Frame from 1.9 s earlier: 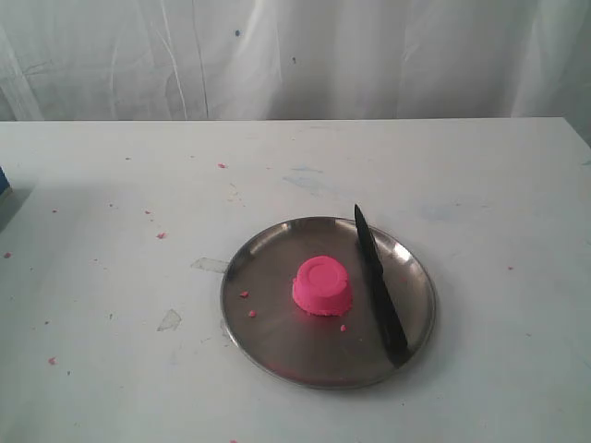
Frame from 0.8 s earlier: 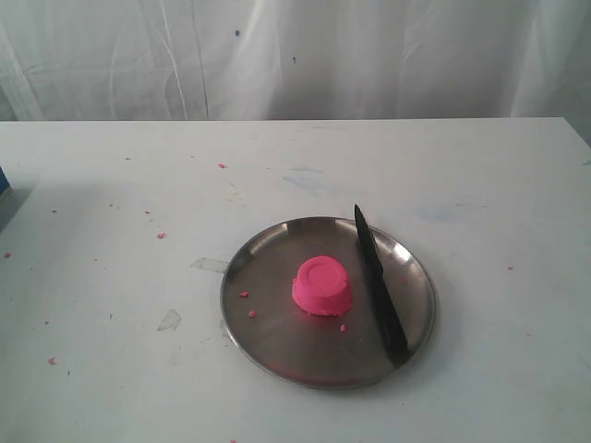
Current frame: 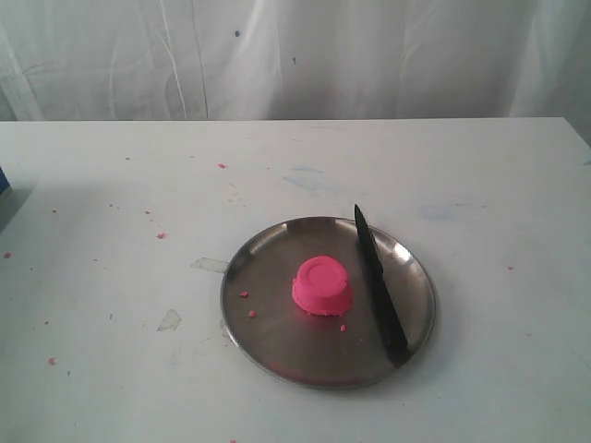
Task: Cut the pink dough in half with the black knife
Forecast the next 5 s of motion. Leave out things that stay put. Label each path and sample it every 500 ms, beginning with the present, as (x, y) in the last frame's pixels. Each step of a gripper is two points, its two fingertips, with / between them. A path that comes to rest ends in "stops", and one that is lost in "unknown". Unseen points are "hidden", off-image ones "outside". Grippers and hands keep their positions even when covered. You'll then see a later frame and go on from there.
black knife: (380, 288) (380, 288) (380, 288) (380, 288) (380, 288) (380, 288) (382, 277) (391, 269) (421, 305) (414, 312) (406, 319)
robot's right gripper: outside (568, 245)/(568, 245) (522, 308)/(522, 308) (432, 284)/(432, 283) (385, 301)/(405, 286) (374, 288)/(400, 271) (372, 310)/(408, 298) (388, 290)/(407, 284) (427, 339)/(446, 329) (418, 359)/(444, 345) (414, 333)/(445, 318)

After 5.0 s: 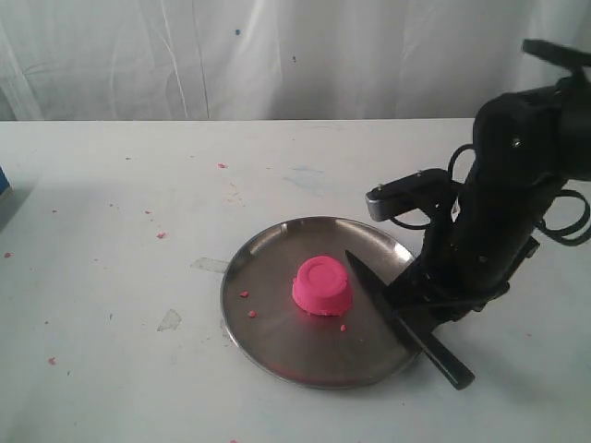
robot's right gripper: (410, 332)/(442, 317) (415, 343)/(435, 309) (383, 314)/(403, 284) (445, 339)/(462, 304) (390, 343)/(402, 304) (429, 341)/(446, 296) (424, 372)/(443, 327) (438, 372)/(457, 330) (452, 367)/(467, 331) (451, 364)/(461, 343) (455, 361)/(464, 341)

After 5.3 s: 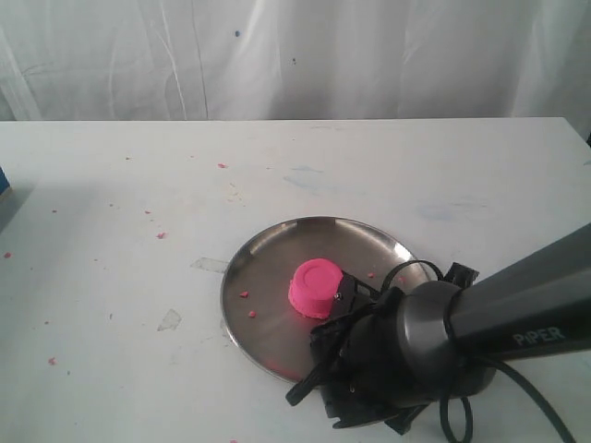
black knife: (400, 317) (411, 301) (412, 277) (411, 263) (414, 240) (413, 259) (406, 305) (404, 318) stops
robot's right gripper: (452, 350)/(460, 332) (465, 326)/(474, 309) (445, 315)/(458, 302) (433, 319)/(448, 310) (438, 265)/(455, 256) (427, 318)/(443, 312) (429, 362)/(445, 356) (426, 368)/(441, 362) (422, 370)/(444, 362) (419, 361)/(441, 354) (422, 360)/(438, 354)

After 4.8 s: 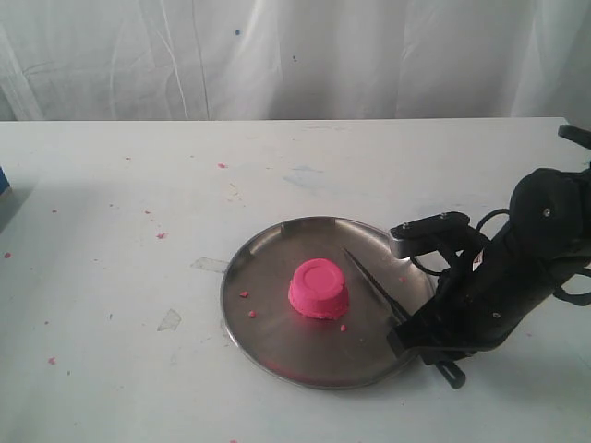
black knife: (404, 317) (404, 317) (407, 309) (412, 321) (413, 323) (413, 323) (414, 323) (409, 305) (404, 272) (399, 240) (389, 227)
robot's left gripper: outside outside outside outside outside outside outside outside outside outside (19, 136)/(22, 137)
robot's right gripper: (421, 360)/(438, 354) (421, 359)/(437, 354) (428, 345)/(444, 339) (434, 366)/(449, 359) (434, 367)/(449, 361) (434, 367)/(450, 360) (436, 368)/(453, 361) (433, 348)/(448, 342) (442, 266)/(458, 259) (415, 267)/(431, 262) (417, 286)/(432, 280)

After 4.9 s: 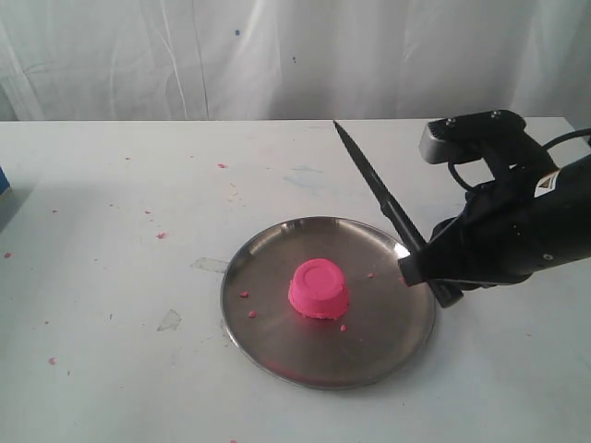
black knife: (395, 214) (362, 280) (357, 275) (358, 296) (359, 303) (359, 302) (355, 301) (355, 301) (359, 303) stops
robot's left gripper: outside (156, 198)/(159, 201) (244, 223)/(245, 226) (272, 216)/(273, 218) (272, 229)/(274, 231) (293, 228)/(295, 229) (311, 180)/(313, 182) (310, 217)/(311, 219) (305, 225)/(307, 227) (305, 221)/(306, 222) (303, 220)/(305, 222)
robot's right gripper: (415, 271)/(431, 266) (400, 331)/(412, 321) (392, 324)/(404, 314) (391, 343)/(404, 333) (390, 349)/(402, 340) (390, 347)/(402, 338) (387, 351)/(400, 342) (390, 351)/(402, 340) stops

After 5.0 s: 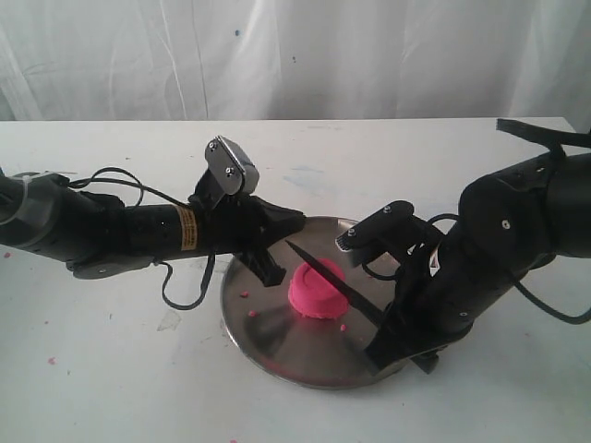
robot's left gripper: (303, 220)/(305, 222) (315, 224)/(317, 226) (306, 233)/(307, 235) (306, 234)/(307, 236) (308, 235)/(310, 237) (308, 236)/(309, 238) (304, 239)/(306, 241) (302, 241)/(303, 243) (301, 242)/(302, 244) (300, 244)/(302, 246) (296, 247)/(298, 249)

